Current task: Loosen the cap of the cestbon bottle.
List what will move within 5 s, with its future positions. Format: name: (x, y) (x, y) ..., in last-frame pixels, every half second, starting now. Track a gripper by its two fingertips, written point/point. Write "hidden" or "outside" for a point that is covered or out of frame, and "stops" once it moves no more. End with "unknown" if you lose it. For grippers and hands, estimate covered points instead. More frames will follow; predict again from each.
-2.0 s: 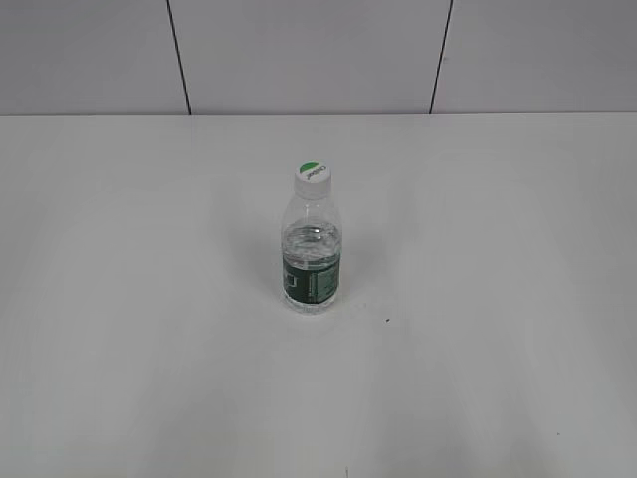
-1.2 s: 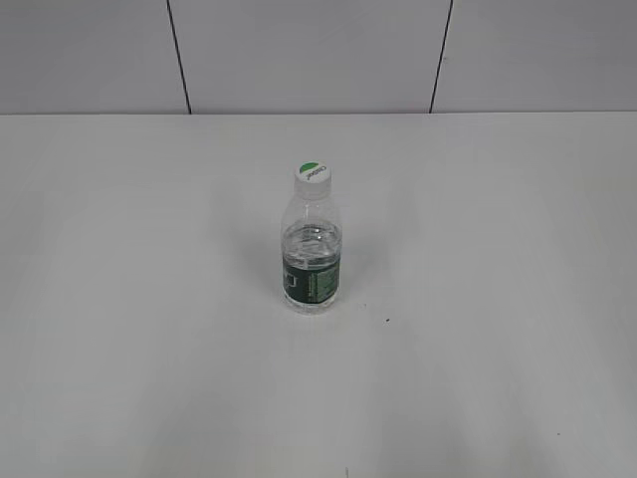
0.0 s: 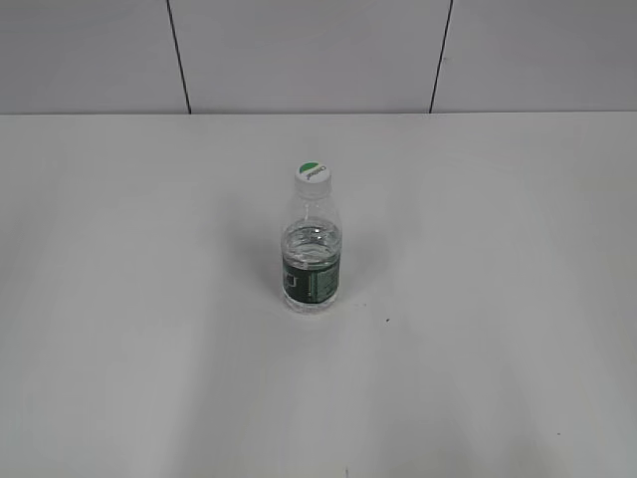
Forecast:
white and green bottle cap: (313, 178) (313, 178) (313, 178) (313, 178) (313, 178) (313, 178) (313, 178) (313, 178) (313, 177) (315, 173) (323, 159)
robot's left gripper: outside outside (24, 53)/(52, 60) (156, 141)/(173, 152) (203, 217)/(206, 236) (231, 242)/(231, 258) (241, 233)/(243, 266) (298, 250)/(298, 284) (340, 258)/(341, 293) (347, 261)/(348, 288) (347, 261)/(348, 285)

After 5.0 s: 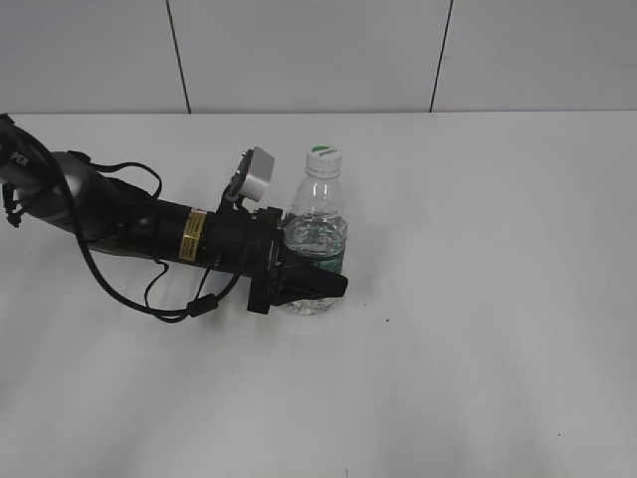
clear water bottle with green label: (316, 240) (316, 231) (316, 238) (323, 246) (327, 251) (328, 252) stops
white and green bottle cap: (323, 159) (322, 151) (323, 161) (331, 173) (336, 179) (338, 181) (339, 183) (340, 183) (343, 184) stops
robot's left gripper: (347, 261)/(348, 285) (347, 250)/(350, 272) (347, 254)/(348, 281) (350, 259)/(349, 288) (361, 269)/(360, 299) stops
robot's right gripper: outside outside outside outside (589, 162)/outside (394, 132)/(447, 151) (303, 161)/(356, 173) (318, 178)/(368, 184) (320, 185)/(353, 190) (325, 193)/(353, 187) (332, 200)/(342, 179)

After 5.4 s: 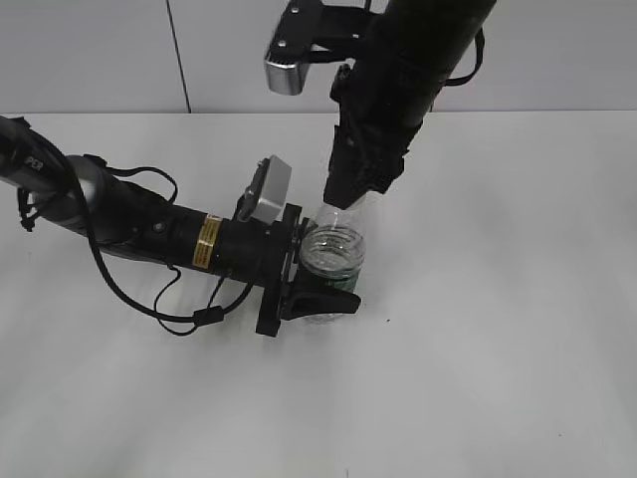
robot's right gripper: (337, 203)/(337, 178) (343, 206)/(330, 179) (344, 206)/(330, 179) (346, 209)/(330, 176) (336, 214)/(328, 172) (313, 135)/(348, 113) (327, 137)/(381, 140) (315, 164)/(370, 170) (322, 184)/(375, 188) (317, 181)/(368, 186) (316, 180)/(362, 185)

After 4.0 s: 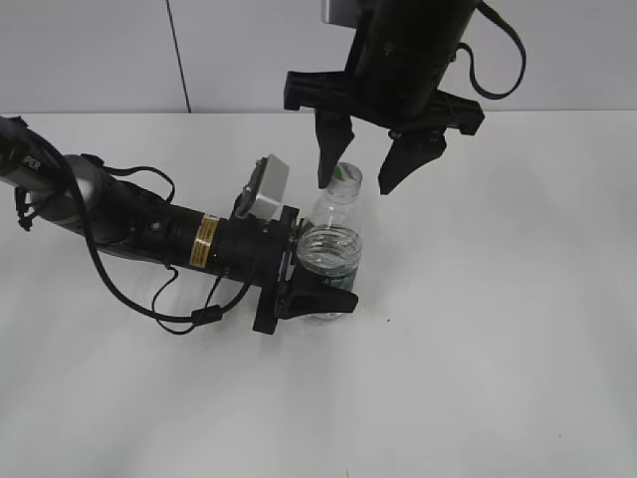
robot's right gripper: (322, 185)/(375, 189) (316, 179)/(368, 184) (317, 182)/(361, 186) (320, 186)/(354, 189) (319, 197)/(341, 184) (327, 203)/(330, 179) (335, 203)/(324, 177) (336, 203)/(323, 177) (335, 202)/(322, 177) (334, 206)/(319, 174) (333, 212)/(316, 168)

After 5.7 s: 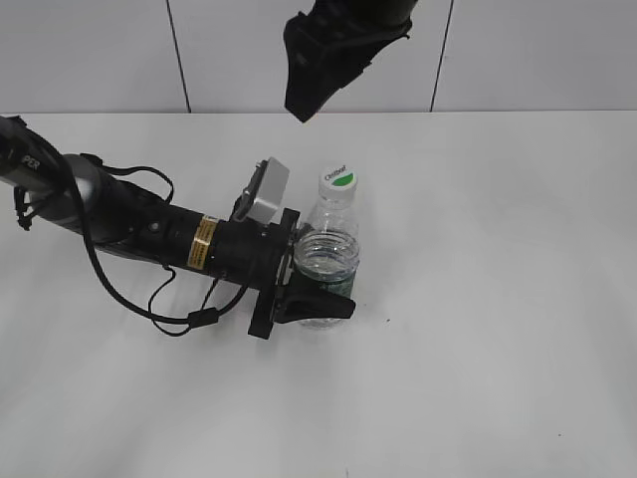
robot's right gripper: (300, 110)/(334, 81) (299, 94)/(359, 97) (313, 131)/(375, 139) (310, 160)/(369, 166) (305, 177)/(363, 183) (310, 178)/(354, 183) (314, 179)/(348, 182) (315, 185)/(343, 178) (321, 191)/(335, 172) (327, 194)/(329, 171) (340, 194)/(328, 169)

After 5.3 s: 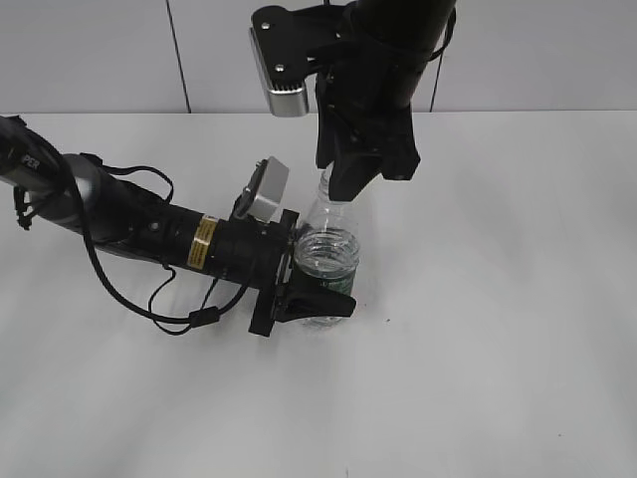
white and green bottle cap: (339, 176) (340, 176) (343, 176) (346, 170) (358, 163) (391, 152) (483, 131) (509, 178) (506, 187) (502, 198) (500, 209)
robot's right gripper: (342, 194)/(329, 169) (342, 193)/(330, 168) (346, 192)/(334, 167) (349, 190)/(337, 165) (343, 181)/(333, 156) (377, 166)/(379, 142) (465, 126)/(483, 120) (497, 191)/(518, 187) (486, 192)/(506, 188) (483, 211)/(502, 207) (483, 213)/(502, 209)

